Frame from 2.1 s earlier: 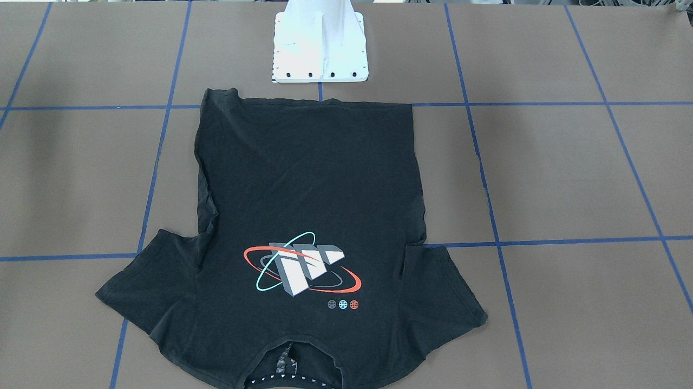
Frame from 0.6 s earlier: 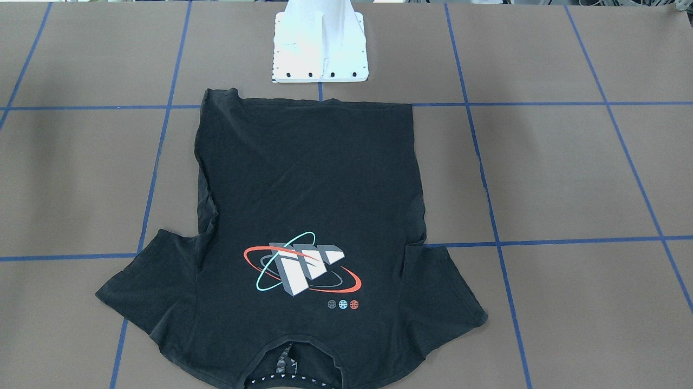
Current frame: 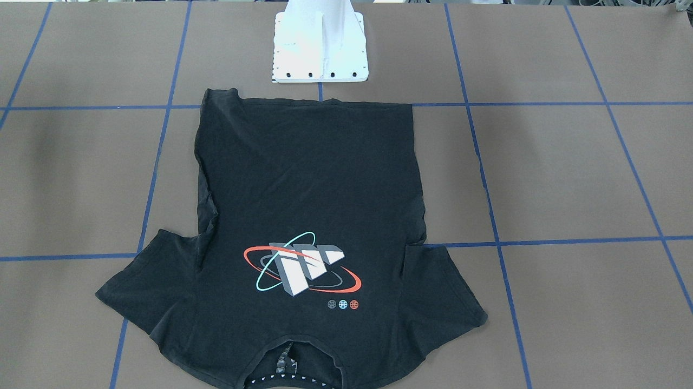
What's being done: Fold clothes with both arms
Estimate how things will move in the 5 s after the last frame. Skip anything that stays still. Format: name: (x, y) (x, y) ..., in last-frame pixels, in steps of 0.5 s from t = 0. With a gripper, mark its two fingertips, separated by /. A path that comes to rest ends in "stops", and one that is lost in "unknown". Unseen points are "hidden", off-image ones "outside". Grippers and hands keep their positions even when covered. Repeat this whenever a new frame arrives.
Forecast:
robot's left gripper: outside outside outside outside outside outside outside outside outside outside (677, 212)/(630, 192)
robot's right gripper: outside (35, 251)/outside (92, 289)/(52, 295) (110, 293)/(71, 296) (116, 292)/(81, 293) (105, 293)/(94, 293) (97, 295)/(97, 295) (156, 277)/(156, 277) (250, 276)/(250, 276) (264, 279)/(263, 279) (291, 266)/(261, 264)

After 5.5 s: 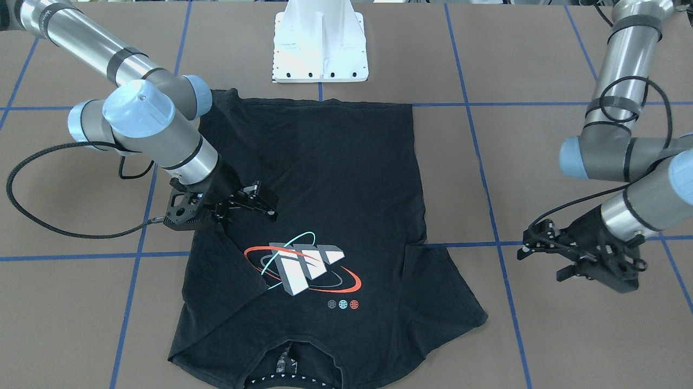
robot's left gripper: (571, 269)/(533, 249) (532, 301)/(497, 282) (504, 312)/(476, 296) (496, 316)/(474, 305) (486, 320)/(467, 311) (474, 311)/(473, 311) (434, 282)/(433, 282) (363, 274)/(362, 274) (364, 281)/(349, 277) (373, 250)/(334, 238) (389, 228)/(352, 215)
robot's right gripper: (276, 221)/(239, 223) (256, 207)/(220, 210) (248, 207)/(212, 209) (245, 208)/(210, 210) (245, 208)/(210, 210) (245, 208)/(210, 210) (246, 205)/(211, 208) (247, 204)/(212, 207) (248, 205)/(212, 207) (264, 190)/(232, 184) (246, 119)/(217, 109)

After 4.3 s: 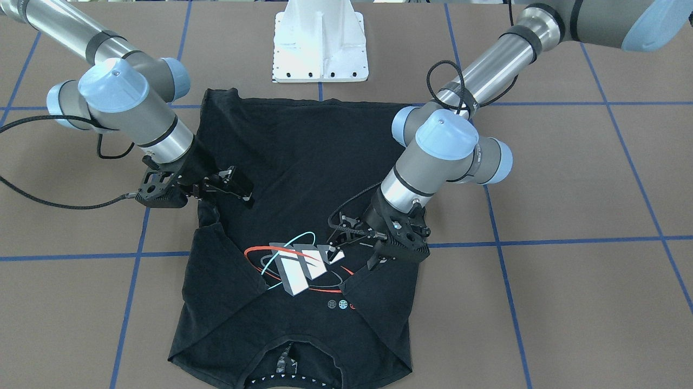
robot's left gripper: (365, 270)/(332, 262) (384, 233)/(346, 220) (389, 228)/(353, 214) (391, 228)/(354, 215) (392, 228)/(355, 215) (394, 228)/(357, 215) (394, 228)/(357, 216) (395, 228)/(358, 216) (407, 190)/(374, 183) (397, 122)/(367, 121) (415, 104)/(387, 107)
robot's right gripper: (253, 205)/(219, 204) (258, 145)/(227, 137) (233, 106)/(206, 95) (223, 94)/(199, 83) (224, 95)/(205, 85) (222, 98)/(205, 89) (213, 95)/(213, 95) (209, 89)/(209, 89) (202, 80)/(202, 80) stops

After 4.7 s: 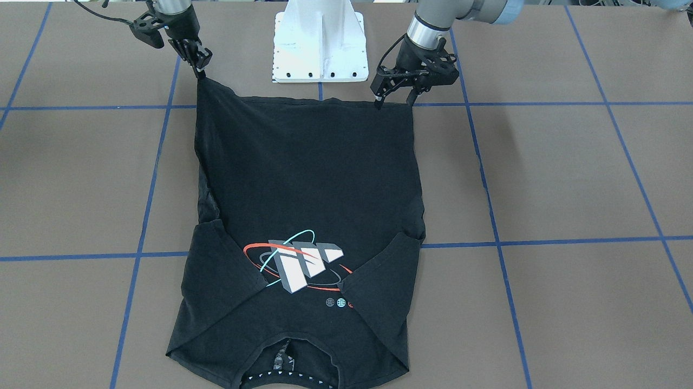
black printed T-shirt: (302, 242) (302, 242) (302, 242) (302, 241) (302, 239) (302, 236) (303, 231) (304, 224) (304, 226) (305, 251) (305, 266)
robot's left gripper: (403, 109)/(374, 110) (418, 105)/(391, 108) (412, 104)/(388, 109) (409, 107)/(390, 112) (402, 110)/(400, 110) (394, 92)/(393, 93) (392, 71)/(391, 72) (396, 68)/(395, 68) (398, 88)/(397, 88) (422, 151)/(421, 151) (441, 195)/(440, 195)
robot's right gripper: (202, 79)/(202, 79) (202, 79)/(202, 79) (203, 79)/(202, 79) (203, 79)/(202, 79) (202, 79)/(202, 79) (199, 79)/(199, 79) (193, 74)/(193, 74) (193, 72)/(193, 72) (184, 99)/(184, 99) (167, 148)/(167, 147) (144, 202)/(144, 202)

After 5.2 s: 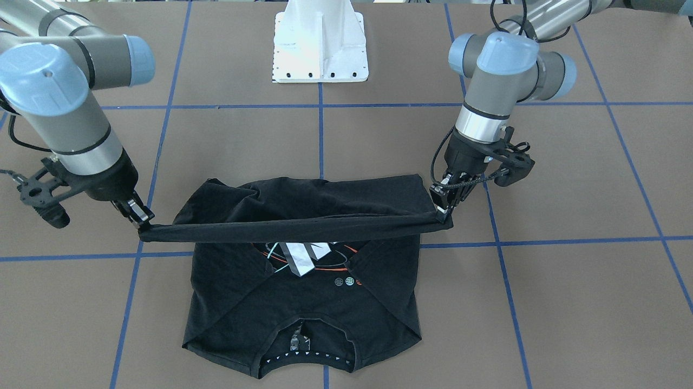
black printed T-shirt: (304, 270) (304, 274) (307, 279) (310, 284) (313, 287) (315, 289) (315, 289) (315, 289) (315, 289) (309, 277) (296, 252)
robot's left gripper: (441, 214)/(440, 214) (440, 265)/(439, 266) (443, 291)/(442, 291) (446, 295)/(445, 296) (458, 308)/(456, 309) (469, 309)/(457, 317) stops
robot's right gripper: (145, 227)/(145, 227) (156, 292)/(156, 291) (167, 315)/(167, 315) (172, 324)/(172, 324) (182, 336)/(175, 330) (196, 270)/(179, 256) (221, 212)/(203, 200) (230, 204)/(212, 193) (230, 205)/(214, 195) (222, 202)/(220, 201) (211, 191)/(210, 191)

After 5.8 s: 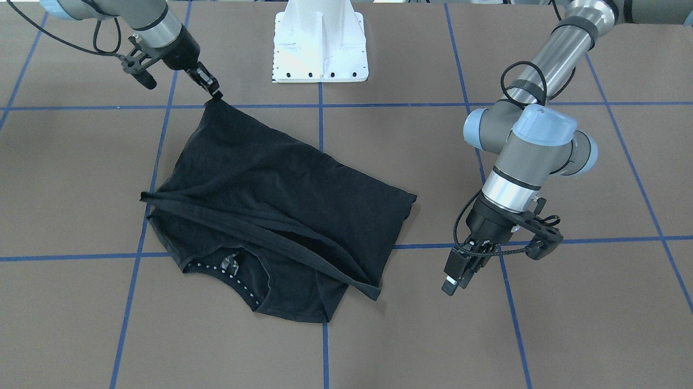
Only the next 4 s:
black printed T-shirt: (276, 214) (272, 189) (269, 165) (269, 165) (269, 165) (269, 165) (269, 165) (273, 168) (280, 173)
robot's left gripper: (462, 290)/(449, 297) (446, 260)/(434, 266) (437, 204)/(424, 207) (410, 175)/(392, 180) (403, 170)/(387, 175) (402, 172)/(387, 176) (399, 176)/(384, 181) (396, 183)/(390, 184) (404, 195)/(403, 195)
robot's right gripper: (218, 101)/(218, 100) (244, 43)/(243, 42) (250, 45)/(233, 30) (239, 83)/(220, 65) (238, 107)/(220, 89) stops

